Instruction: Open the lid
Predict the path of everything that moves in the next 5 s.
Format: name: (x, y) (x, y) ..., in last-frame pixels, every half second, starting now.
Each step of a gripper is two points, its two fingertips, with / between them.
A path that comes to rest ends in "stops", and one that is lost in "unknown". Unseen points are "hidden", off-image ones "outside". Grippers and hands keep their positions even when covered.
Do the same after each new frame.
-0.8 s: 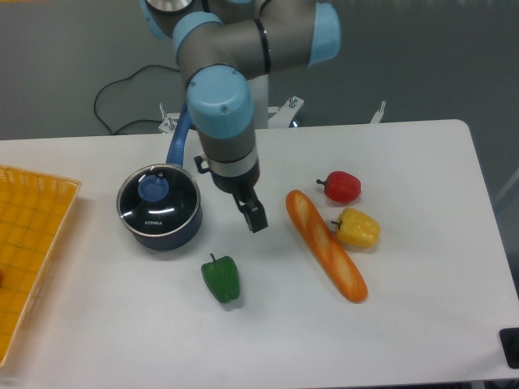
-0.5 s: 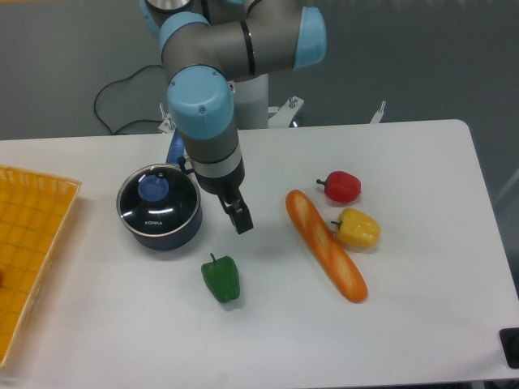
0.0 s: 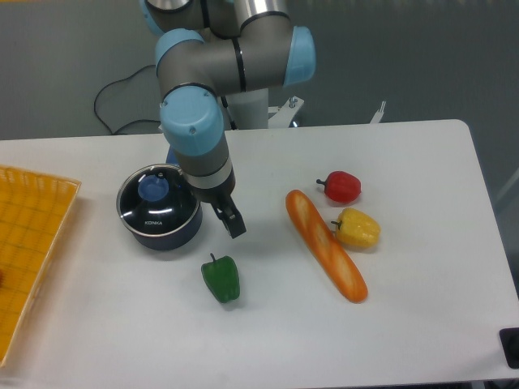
gripper: (235, 230)/(212, 193) (205, 224)/(175, 195) (184, 208)/(149, 184) (178, 205)/(134, 194) (173, 200)/(131, 191) (171, 200)/(129, 190) (174, 199)/(134, 189) (171, 199)/(132, 188) (167, 201)/(136, 190) (165, 201)/(137, 191) (163, 200)/(139, 192)

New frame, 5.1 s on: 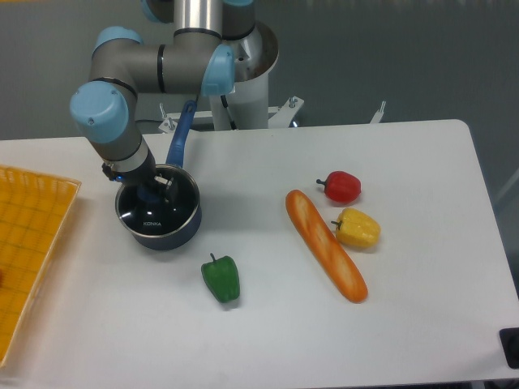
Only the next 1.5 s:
glass pot lid with blue knob: (157, 201) (157, 210) (174, 222) (190, 232)
gripper: (162, 200)/(139, 192) (161, 211)/(138, 200) (176, 227)/(154, 213) (197, 236)/(176, 220)

